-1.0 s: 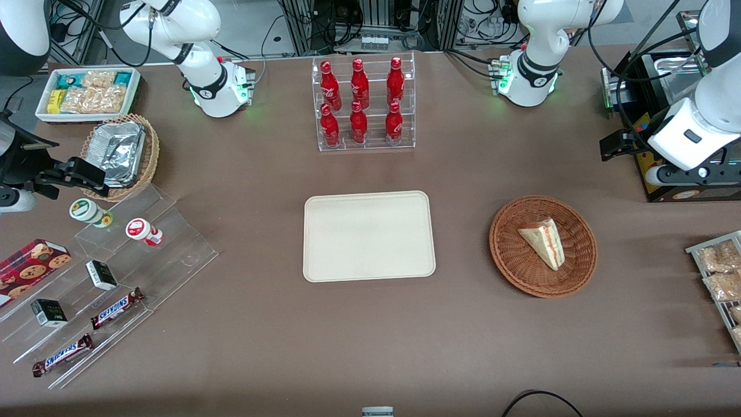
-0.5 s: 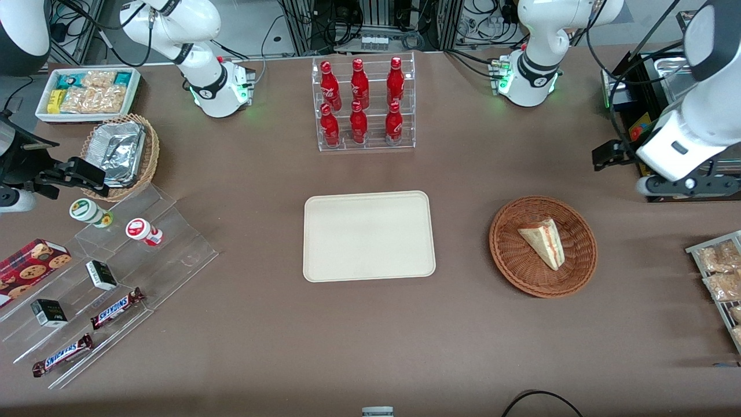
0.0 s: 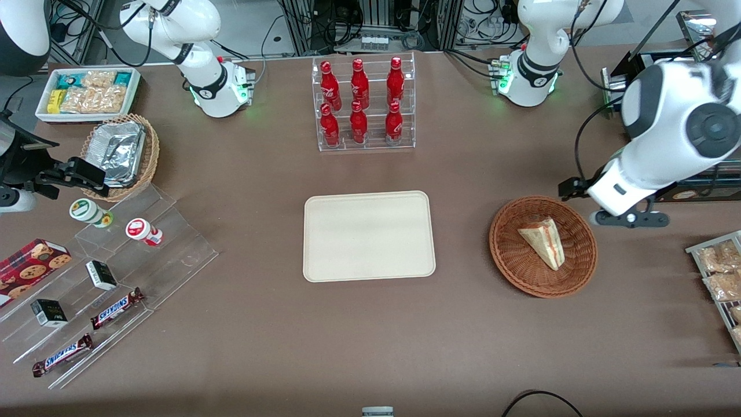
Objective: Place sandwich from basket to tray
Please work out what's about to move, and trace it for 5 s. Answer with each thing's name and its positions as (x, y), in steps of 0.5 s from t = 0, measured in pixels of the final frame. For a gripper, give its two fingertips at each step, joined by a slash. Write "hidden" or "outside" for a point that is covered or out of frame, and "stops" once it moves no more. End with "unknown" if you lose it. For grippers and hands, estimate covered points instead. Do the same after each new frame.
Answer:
wrapped triangular sandwich: (545, 242) (545, 242) (545, 242) (545, 242) (545, 242) (550, 241) (522, 234) (462, 234) (405, 231) (381, 231) (372, 235)
gripper: (565, 197)/(605, 199) (547, 212)/(582, 211) (536, 233)/(564, 219) (534, 238)/(559, 222) (531, 240)/(552, 227) (541, 234)/(550, 229) (527, 226)/(533, 223) (458, 221)/(465, 219) (398, 215)/(404, 213) (367, 218)/(373, 217) (367, 222)/(373, 221)

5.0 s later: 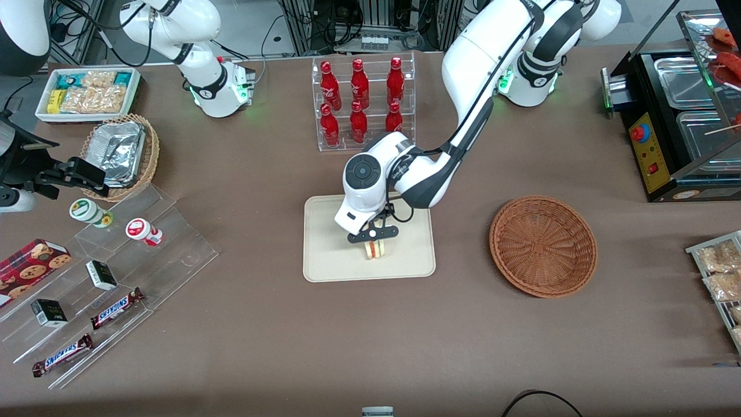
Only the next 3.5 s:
gripper: (368, 222)/(374, 221) (368, 226)/(377, 224) (353, 229)/(383, 224) (363, 224)/(398, 218) (419, 234)/(456, 228) (489, 235)/(528, 234) (548, 196)/(590, 198) unknown

